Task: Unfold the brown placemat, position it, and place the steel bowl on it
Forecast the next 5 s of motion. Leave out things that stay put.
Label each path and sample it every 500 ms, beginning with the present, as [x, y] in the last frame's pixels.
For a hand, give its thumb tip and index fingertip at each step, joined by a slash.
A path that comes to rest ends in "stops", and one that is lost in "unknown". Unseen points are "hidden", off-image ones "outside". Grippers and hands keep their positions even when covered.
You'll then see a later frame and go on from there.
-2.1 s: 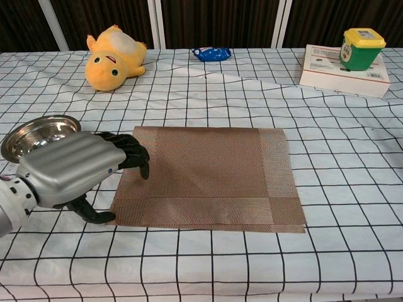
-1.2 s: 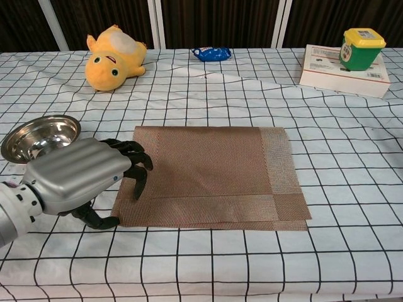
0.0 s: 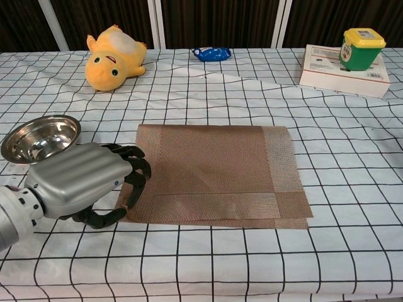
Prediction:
brown placemat: [213, 176] [213, 176] [212, 173] [211, 154] [212, 137] [210, 154] stops
left robot hand: [124, 211]/[128, 206] [126, 196]/[131, 190] [143, 138]/[147, 131] [152, 73]/[154, 66] [137, 55]/[139, 36] [107, 71]/[109, 9] [72, 61]/[79, 0] outside outside outside outside
right robot hand: outside outside outside outside outside outside outside outside outside [340, 205]/[298, 121] [309, 230]/[269, 145]

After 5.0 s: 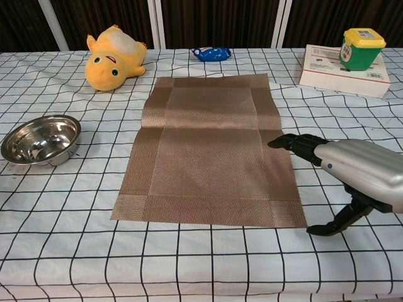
brown placemat: [210, 154] [210, 154] [210, 154] [210, 152] [207, 146] [207, 144] [206, 143] [206, 142] [214, 151] [233, 171] [281, 162]
right robot hand: [309, 230]/[269, 145] [289, 229]/[258, 147] [286, 231]/[257, 153] [283, 226]/[258, 155] [277, 208]/[256, 151] [275, 201]/[261, 171] [276, 194]/[265, 173] [274, 186]/[269, 179] [293, 185]/[288, 180] [337, 191]/[330, 188] [393, 135]/[387, 133]

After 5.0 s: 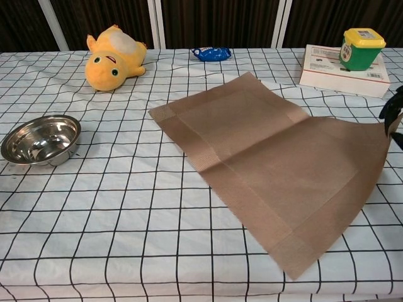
brown placemat: [281, 162] [327, 141] [333, 132] stops
left robot hand: outside outside outside outside outside outside [140, 95]/[171, 32] [174, 116]/[204, 64] [191, 133]/[221, 85] [198, 135]/[229, 91] [206, 133]/[231, 100]

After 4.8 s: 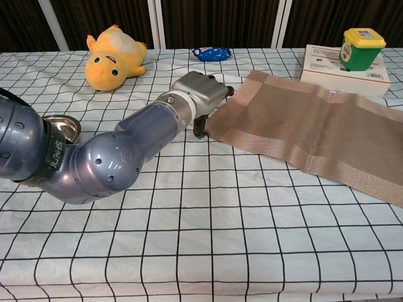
brown placemat: [331, 135] [332, 135] [331, 135] [323, 135] [304, 140] [285, 150] [263, 170] [254, 182] [248, 187] stops
left robot hand: [200, 135]/[232, 93] [215, 129]/[230, 111] [218, 124]/[223, 116] [202, 114]/[204, 107] [177, 101]/[178, 96] [154, 108]/[153, 102] [129, 143]/[125, 136] [122, 184]/[116, 177] [111, 221]/[189, 154] [33, 169]/[85, 118] [10, 176]/[32, 137]

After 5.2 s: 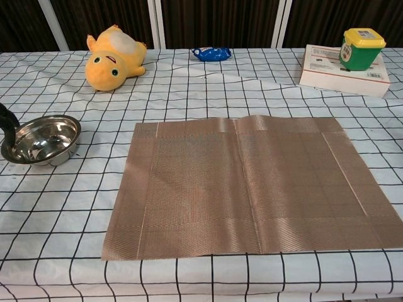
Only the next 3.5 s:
steel bowl: [41, 141] [45, 137] [66, 120] [127, 111] [226, 126] [249, 159] [246, 162] [246, 162]
left robot hand: [0, 179]/[11, 145] [21, 166]/[36, 147] [45, 134]/[51, 127] [102, 119]/[107, 111] [198, 132]/[204, 125] [210, 170]/[228, 142] [118, 153]/[151, 95] [14, 123]/[43, 53]

